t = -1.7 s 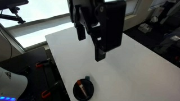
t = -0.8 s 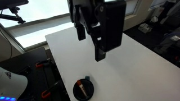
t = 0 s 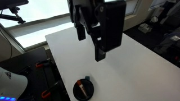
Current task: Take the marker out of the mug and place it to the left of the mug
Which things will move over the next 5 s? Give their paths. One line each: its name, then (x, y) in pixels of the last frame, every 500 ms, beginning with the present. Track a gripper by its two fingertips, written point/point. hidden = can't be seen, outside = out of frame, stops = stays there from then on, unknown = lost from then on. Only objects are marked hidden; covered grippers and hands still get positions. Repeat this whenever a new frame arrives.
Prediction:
gripper: (101, 57)/(83, 40) (100, 59)/(83, 41) (103, 59)/(86, 43) (104, 45)/(87, 35) (103, 48)/(87, 39) (102, 54)/(87, 44) (99, 58)/(86, 48) (93, 63)/(82, 52) (89, 73)/(80, 60) (88, 79)/(79, 65) (86, 81)/(78, 67)

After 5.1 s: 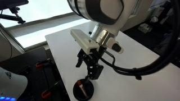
red and white marker: (82, 89) (82, 89) (82, 89) (82, 89) (82, 89) (82, 89) (85, 91) stops
dark teal mug: (84, 89) (84, 89) (84, 89) (84, 89) (84, 89) (84, 89) (85, 92) stops
gripper: (86, 81)/(78, 67) (85, 84)/(78, 70) (85, 87)/(78, 72) (88, 87)/(80, 72) (86, 88)/(78, 74) (83, 90)/(77, 77) (79, 87)/(78, 83) (80, 89)/(78, 83) (87, 93)/(80, 78) (91, 96)/(83, 79) (90, 96)/(84, 82)

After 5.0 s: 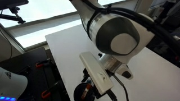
red and white marker: (86, 92) (86, 92) (87, 92) (88, 93) (89, 93) (89, 93) (89, 96) stops
gripper: (90, 96)/(84, 82) (86, 93)/(84, 89) (86, 94)/(84, 90) (92, 98)/(84, 85) (96, 99)/(86, 82) (97, 99)/(87, 83) (98, 97)/(91, 86) (99, 97)/(92, 86) outside/(91, 85) outside/(90, 83) outside/(87, 83)

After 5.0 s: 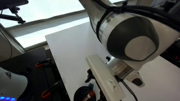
red and white marker: (89, 97) (89, 97) (89, 97) (89, 97) (89, 97) (89, 99) (89, 99) (90, 99) (93, 93) (97, 84) (101, 77)
dark teal mug: (85, 97) (85, 97) (85, 97) (85, 97) (85, 97) (84, 96) (85, 97) (86, 97) (89, 95) (94, 90) (96, 87)
gripper: outside/(87, 83) outside/(86, 84) outside/(85, 85) outside/(86, 87) outside/(87, 89) outside/(89, 95) (92, 100)/(90, 97) (93, 100)/(91, 96) (97, 93)/(94, 89) (101, 82)/(99, 79) (105, 74)/(103, 71)

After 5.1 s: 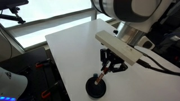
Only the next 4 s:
red and white marker: (102, 76) (104, 69) (105, 60) (102, 54) (99, 56) (96, 58) (93, 60) (94, 64) (95, 68)
gripper: (106, 73)/(103, 71) (108, 66)/(106, 64) (109, 56)/(106, 54) (106, 50)/(102, 48) (99, 46)/(96, 45) (95, 51)/(93, 50) (97, 57)/(95, 56) (98, 63)/(96, 62) (99, 66)/(96, 64)

